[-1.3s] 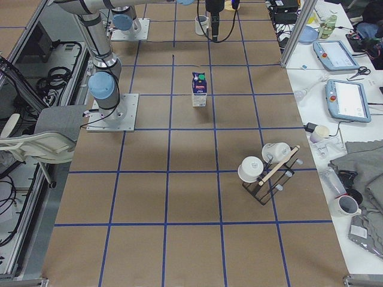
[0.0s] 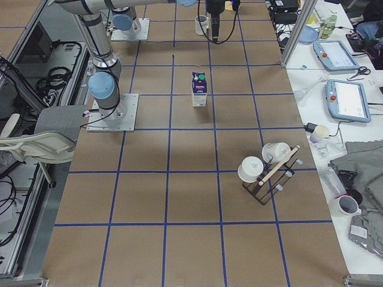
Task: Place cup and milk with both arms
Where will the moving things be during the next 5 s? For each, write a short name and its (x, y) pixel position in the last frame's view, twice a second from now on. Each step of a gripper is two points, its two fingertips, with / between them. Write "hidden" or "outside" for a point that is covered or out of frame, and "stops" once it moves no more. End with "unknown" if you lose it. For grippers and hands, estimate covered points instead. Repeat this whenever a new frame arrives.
blue and white milk carton: (199, 90) (199, 90) (199, 90) (199, 90) (199, 90) (199, 90) (199, 90) (199, 90) (202, 88) (205, 84) (206, 77)
right gripper: (215, 44)/(215, 39) (214, 45)/(214, 40) (213, 45)/(213, 41) (212, 46)/(212, 42) (210, 56)/(210, 52) (207, 71)/(206, 66) (204, 80)/(203, 74) (201, 81)/(201, 76) (203, 78)/(203, 74) (205, 72)/(205, 69) (206, 65)/(206, 62)
left gripper: outside outside outside outside outside outside (202, 18)/(202, 14) (202, 20)/(202, 17) (205, 19)/(205, 17) (206, 21)/(206, 18) (206, 27)/(206, 25)

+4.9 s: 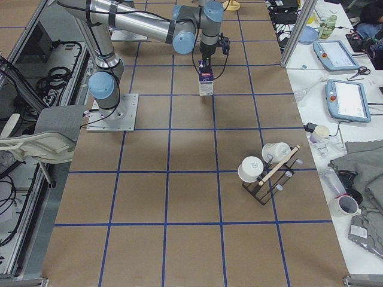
blue and white milk carton: (206, 78) (207, 73) (208, 67) (209, 61) stops
right gripper: (206, 66)/(206, 63) (207, 61)/(207, 58) (208, 55)/(208, 52) (209, 50)/(209, 47) (208, 50)/(208, 46) (206, 50)/(206, 47) (210, 49)/(210, 45) (218, 45)/(218, 41) (219, 40)/(219, 36) (211, 40)/(211, 36) (202, 39)/(202, 35)
left gripper: (206, 25)/(206, 23) (205, 34)/(205, 32) (204, 44)/(204, 41) (203, 51)/(203, 48) outside outside outside outside outside outside outside

